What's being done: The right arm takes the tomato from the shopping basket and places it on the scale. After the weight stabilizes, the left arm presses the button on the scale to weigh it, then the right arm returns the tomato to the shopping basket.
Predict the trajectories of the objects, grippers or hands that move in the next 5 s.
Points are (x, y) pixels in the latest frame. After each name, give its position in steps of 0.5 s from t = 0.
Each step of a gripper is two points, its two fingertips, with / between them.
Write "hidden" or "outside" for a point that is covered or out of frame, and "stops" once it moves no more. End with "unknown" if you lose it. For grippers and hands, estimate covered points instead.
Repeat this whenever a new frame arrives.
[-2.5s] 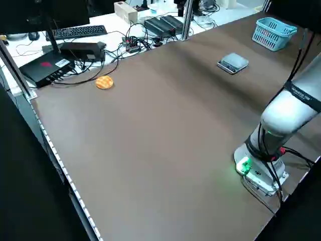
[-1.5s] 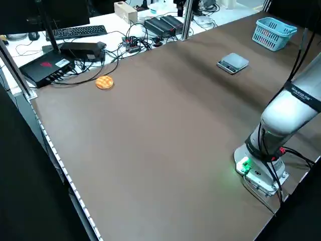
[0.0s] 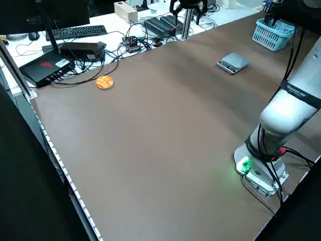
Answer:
orange-red tomato: (268, 33) (268, 33) (268, 33) (268, 33) (268, 29) (268, 25) (263, 26) (254, 28) (247, 33) (242, 43) (239, 51)
left gripper: (176, 25)/(197, 25) (176, 25)/(198, 27) (179, 25)/(197, 29) (182, 25)/(195, 30) (185, 28)/(197, 33) (189, 31)/(200, 36) (196, 35)/(204, 38) (203, 39)/(208, 41) (209, 44)/(211, 44) (212, 50)/(213, 50) (215, 55)/(217, 56)
right gripper: (263, 30)/(270, 33) (264, 31)/(270, 34) (265, 31)/(270, 35) (266, 32)/(270, 35) (267, 28)/(269, 31) (269, 24)/(267, 27) (264, 23)/(262, 27) (255, 26)/(254, 29) (248, 30)/(248, 34) (243, 40)/(244, 43) (240, 47)/(240, 50)

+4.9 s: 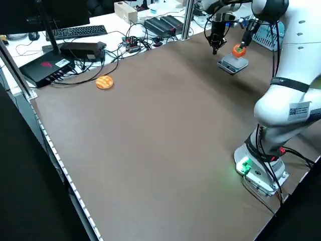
left gripper: (214, 54)/(215, 55) (220, 58)/(222, 58) (226, 61)/(227, 62) (226, 64)/(228, 64) (227, 66)/(228, 67) (227, 68)/(229, 68) (227, 68)/(229, 68) (228, 67)/(229, 68) (228, 68)/(229, 68) (226, 65)/(228, 65) (222, 57)/(223, 57)
right gripper: (240, 47)/(240, 50) (239, 47)/(241, 50) (239, 48)/(241, 51) (239, 48)/(241, 51) (239, 48)/(241, 51) (239, 48)/(241, 51) (239, 48)/(241, 51) (239, 48)/(241, 51) (239, 48)/(241, 51) (238, 45)/(242, 47) (236, 39)/(245, 40)

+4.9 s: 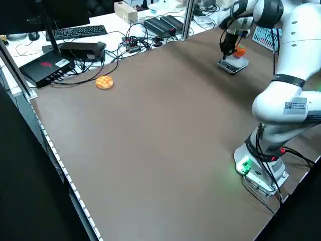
orange-red tomato: (239, 51) (239, 51) (239, 51) (239, 51) (239, 51) (239, 51) (239, 51) (239, 51) (243, 43) (250, 32) (257, 20)
left gripper: (223, 59)/(225, 60) (213, 39)/(214, 40) (194, 33)/(202, 34) (175, 27)/(190, 30) (163, 23)/(182, 26) (167, 22)/(186, 25) (170, 21)/(189, 23) (173, 20)/(189, 20) (175, 18)/(190, 17) (176, 16)/(191, 15) (178, 14)/(193, 13)
right gripper: (236, 39)/(245, 40) outside outside outside (243, 27)/(244, 45) (241, 33)/(243, 48) (240, 39)/(242, 51) (239, 44)/(241, 50) (243, 38)/(245, 43) (251, 27)/(252, 31) (258, 16)/(258, 20)

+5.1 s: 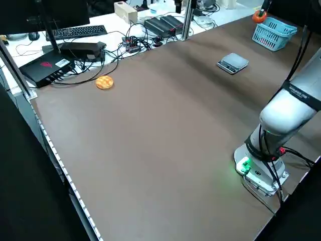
orange-red tomato: (259, 17) (270, 13) (272, 16) (272, 20) (272, 25) (272, 26) (272, 27) (271, 29) (269, 33) stops
left gripper: (178, 13)/(193, 12) (178, 14)/(195, 12) (179, 14)/(196, 11) (181, 13)/(197, 10) stops
right gripper: (260, 13)/(260, 17) (270, 10)/(269, 14) (273, 14)/(270, 18) (273, 18)/(270, 22) (273, 23)/(269, 27) (274, 24)/(269, 28) (274, 25)/(269, 29) (274, 26)/(268, 29) (275, 26)/(267, 28) outside outside

